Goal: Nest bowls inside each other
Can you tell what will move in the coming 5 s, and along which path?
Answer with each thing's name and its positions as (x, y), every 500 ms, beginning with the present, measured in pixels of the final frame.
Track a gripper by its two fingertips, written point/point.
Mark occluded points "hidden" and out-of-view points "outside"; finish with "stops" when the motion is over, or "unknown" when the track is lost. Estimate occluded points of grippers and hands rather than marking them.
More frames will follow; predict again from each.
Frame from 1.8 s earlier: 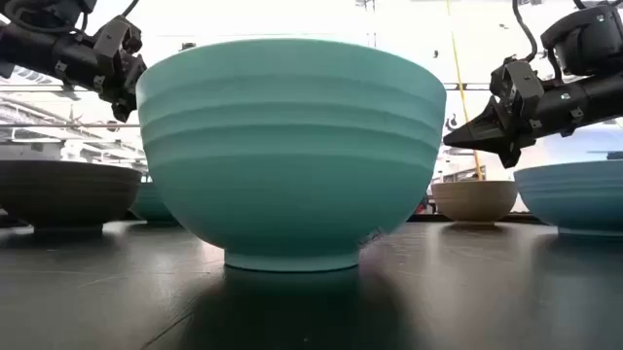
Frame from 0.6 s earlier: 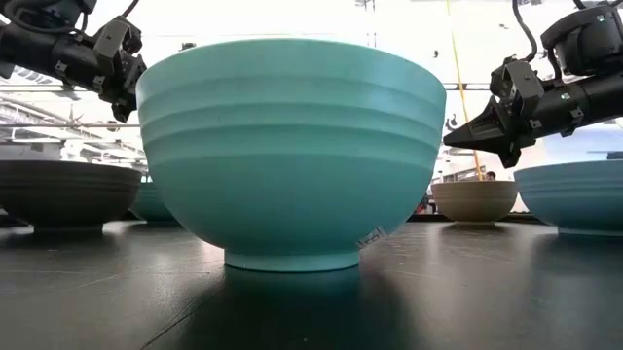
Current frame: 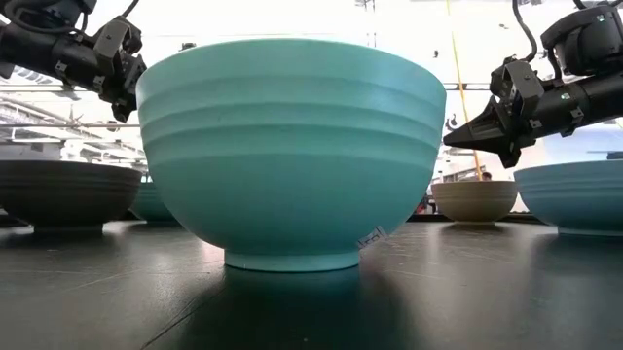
left gripper: (181, 111)/(181, 111) (181, 111)/(181, 111) (181, 111)/(181, 111) (181, 111)/(181, 111) (181, 111)/(181, 111) (181, 111)/(181, 111) (181, 112)/(181, 112) (184, 103)/(184, 103) (188, 94)/(188, 94) stops
right gripper: (443, 139)/(444, 143) (443, 139)/(444, 143) (443, 139)/(444, 143) (443, 139)/(444, 143) (443, 139)/(444, 143) (443, 139)/(444, 143) (443, 139)/(444, 143) (443, 138)/(444, 142) (442, 137)/(443, 141) (440, 129)/(441, 133) (436, 110)/(437, 115)

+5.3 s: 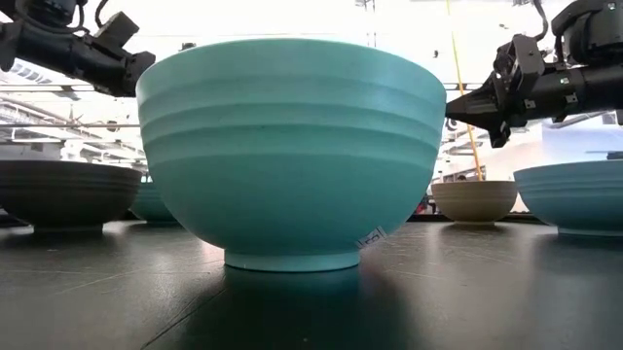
left gripper: (188, 100)/(188, 100) (179, 123)/(179, 123) (172, 146)/(172, 146) (164, 162)/(169, 159) (161, 173)/(173, 169) (157, 181)/(173, 176) (152, 189)/(167, 185) (152, 192)/(168, 188) (155, 203)/(169, 198) (155, 208)/(164, 203) (151, 207)/(156, 203)

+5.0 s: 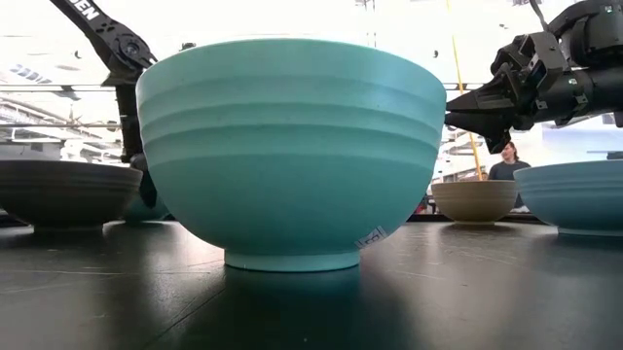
dark teal bowl: (151, 200) (157, 178) (168, 163) (175, 157) hidden hidden (210, 57) (230, 16) (238, 3) stops
left gripper: (151, 207)/(156, 203) (162, 179)/(165, 177) (171, 160)/(175, 158) (180, 138)/(184, 136) (189, 105)/(193, 105) (193, 76)/(198, 77) (199, 42)/(204, 45) (208, 1)/(214, 5) outside outside outside

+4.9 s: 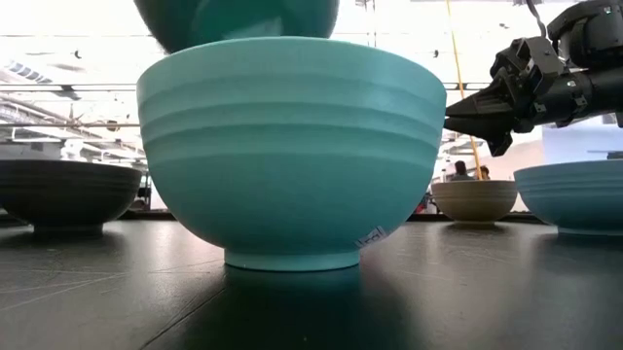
light turquoise bowl: (291, 151) (291, 151) (291, 151) (291, 151) (287, 153) (279, 159) (286, 168) (295, 177) (297, 177) (300, 173) (303, 168)
dark teal bowl: (236, 2) (248, 26) (270, 3) (270, 18) (272, 39) (280, 61) (286, 74) (291, 86) (295, 85) (298, 81) (301, 77)
left gripper: outside outside outside outside (225, 20)/(233, 25) (227, 55)/(234, 59) (240, 82)/(247, 84) (254, 107)/(260, 106) (259, 107)/(265, 106) (265, 95)/(271, 95) (271, 82)/(276, 84)

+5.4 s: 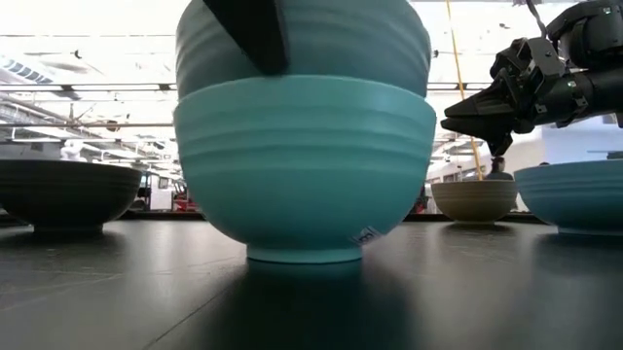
light turquoise bowl: (305, 165) (288, 168) stops
dark teal bowl: (303, 74) (289, 126) (287, 138) stops
left gripper: (275, 73)/(280, 76) (268, 80)/(289, 87) (270, 42)/(239, 29) outside outside (142, 83)/(144, 82) (122, 103)/(125, 102) (105, 114)/(108, 113) (92, 143)/(95, 142) (87, 157)/(91, 157) (74, 169)/(83, 170)

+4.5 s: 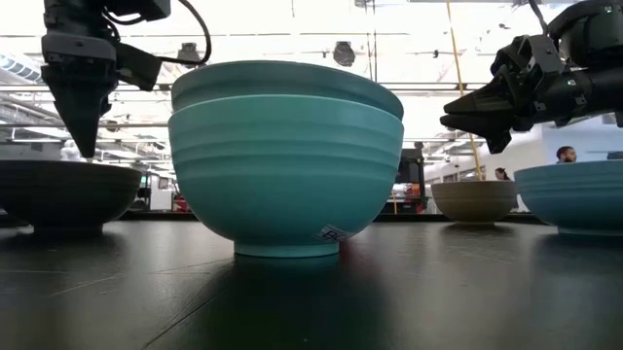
dark gray bowl: (64, 194) (64, 194) (64, 194) (82, 193) (110, 161) (141, 121) (155, 128) (193, 46) (232, 14) (253, 4) (259, 19)
left gripper: (87, 157)/(91, 157) (74, 169)/(83, 170) (58, 201)/(71, 196) (77, 200)/(82, 196) (109, 162)/(113, 160) (145, 116)/(149, 115) (157, 124)/(160, 122) (176, 26)/(181, 25) outside outside outside

